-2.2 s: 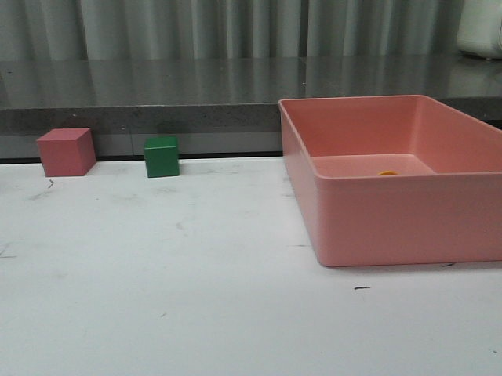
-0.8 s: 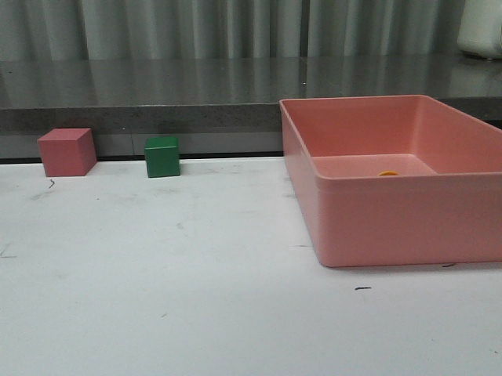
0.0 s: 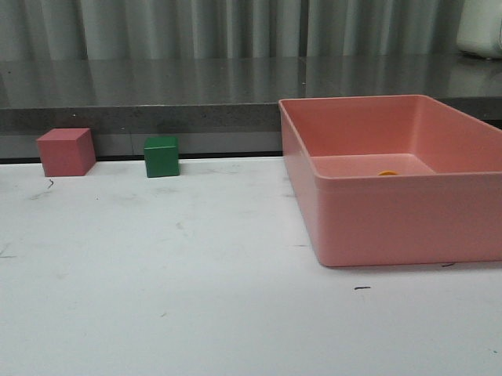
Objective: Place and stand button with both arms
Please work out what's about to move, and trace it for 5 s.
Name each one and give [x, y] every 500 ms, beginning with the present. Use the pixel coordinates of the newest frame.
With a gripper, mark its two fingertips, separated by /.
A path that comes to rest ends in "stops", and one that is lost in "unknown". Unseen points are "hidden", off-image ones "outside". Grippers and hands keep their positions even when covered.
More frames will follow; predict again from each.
yellow-capped push button: [397, 201] [397, 201] [397, 201] [397, 201] [397, 201] [397, 201] [397, 201] [397, 201] [397, 201] [398, 201] [398, 186]
robot's right gripper: outside outside outside outside outside [420, 85]/[480, 86] [374, 133]/[429, 135] [359, 170]/[409, 171] [372, 188]/[419, 190] [375, 201]/[413, 203] [384, 193]/[410, 194]

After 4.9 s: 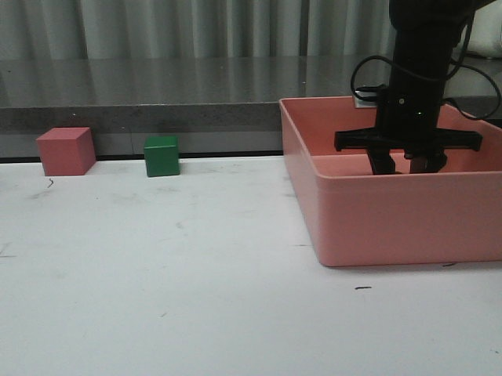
yellow-capped push button: [402, 201] [386, 136] [339, 91] [173, 120] [148, 187] [152, 212] [151, 223] [151, 235] [152, 243] stops
robot's right gripper: [383, 202]/[409, 203] [378, 125]/[406, 127] [302, 94]/[333, 98] [148, 122]/[181, 127] [130, 186]/[162, 188] [135, 211]/[166, 212] [130, 216]/[162, 217] [133, 232]/[168, 235] [113, 187]/[157, 193] [82, 7]/[137, 23] outside

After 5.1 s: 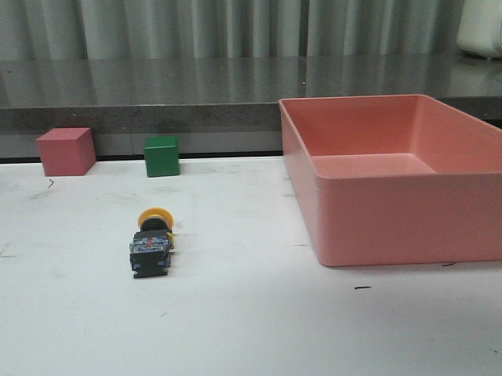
robot's left gripper: outside outside outside outside outside outside outside outside outside/[31, 103] [64, 148]/[120, 144] [112, 154]/[164, 148]

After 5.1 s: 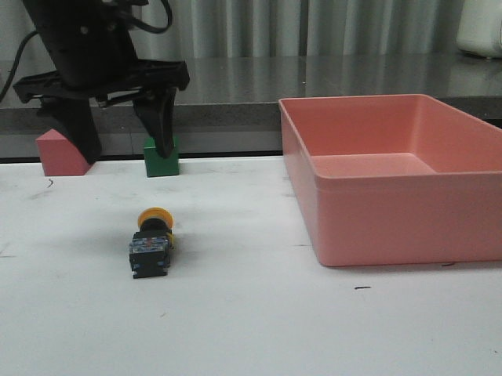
yellow-capped push button: [152, 243] [152, 243] [152, 243] [152, 243] [152, 243] [148, 243] [132, 206] [90, 144] [44, 124] [49, 105] [61, 119]
robot's left gripper: [107, 162]/[161, 159] [119, 211]/[169, 207] [131, 230]/[178, 223] [135, 230]/[181, 223] [132, 245]/[179, 238] [140, 244]/[170, 240] [133, 206]/[162, 204] [83, 143]/[112, 142] [49, 101]/[78, 103] [55, 82]/[86, 85] [54, 85]/[86, 88]

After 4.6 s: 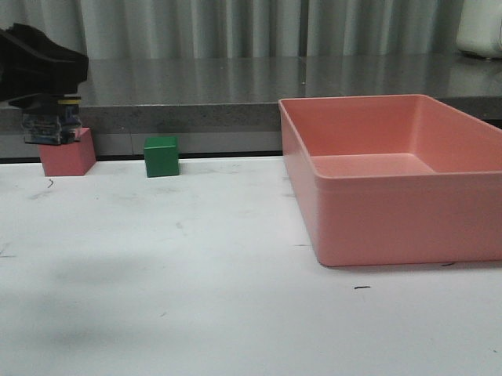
yellow-capped push button: [51, 101] [63, 123] [93, 210] [108, 214] [100, 224] [93, 231] stops
robot's left gripper: [50, 70]/[82, 74] [57, 96]/[88, 99] [92, 189]/[120, 195] [107, 195]/[134, 200] [99, 206]/[127, 212] [90, 208]/[131, 217] [60, 133]/[106, 139] [24, 68]/[74, 66] outside outside outside

